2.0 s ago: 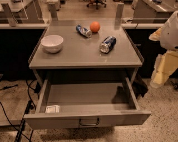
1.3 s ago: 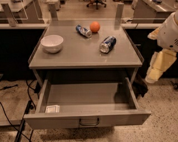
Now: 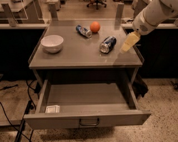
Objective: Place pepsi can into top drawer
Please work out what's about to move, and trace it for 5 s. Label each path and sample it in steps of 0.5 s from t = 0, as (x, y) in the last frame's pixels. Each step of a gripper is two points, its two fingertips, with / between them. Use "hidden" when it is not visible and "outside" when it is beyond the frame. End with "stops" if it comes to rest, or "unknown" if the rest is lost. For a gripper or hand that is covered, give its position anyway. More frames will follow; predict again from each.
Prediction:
robot gripper with yellow fingers: (122, 52)/(133, 24) (123, 52)/(134, 25) (120, 52)/(132, 26) (116, 51)/(128, 27) (108, 51)/(121, 29) (105, 52)/(118, 31) (102, 53)/(115, 32) (102, 52)/(114, 35) (102, 52)/(113, 37) (103, 52)/(113, 37) (105, 52)/(115, 36)

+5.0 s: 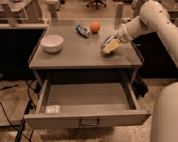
blue pepsi can: (109, 44) (113, 46) (115, 48) (115, 51) (118, 55) (122, 63) (120, 74) (112, 83) (113, 83) (112, 87) (109, 88)
robot gripper with yellow fingers: (105, 52)/(115, 36) (110, 54)/(118, 36) (112, 57)/(119, 38) (113, 59)/(118, 40) (117, 65)/(121, 43) (122, 74)/(123, 49) (119, 88)/(121, 58) (112, 97)/(113, 68) (113, 98)/(114, 69) (112, 101)/(112, 73) (109, 102)/(109, 75)

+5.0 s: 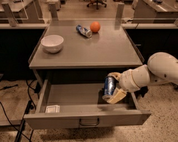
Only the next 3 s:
blue pepsi can: (109, 88) (106, 90) (102, 91) (97, 93) (93, 95) stops
robot gripper with yellow fingers: (109, 102)/(109, 75) (105, 102)/(106, 77) (101, 103)/(102, 79) (98, 105)/(98, 81) (93, 106)/(93, 83) stops

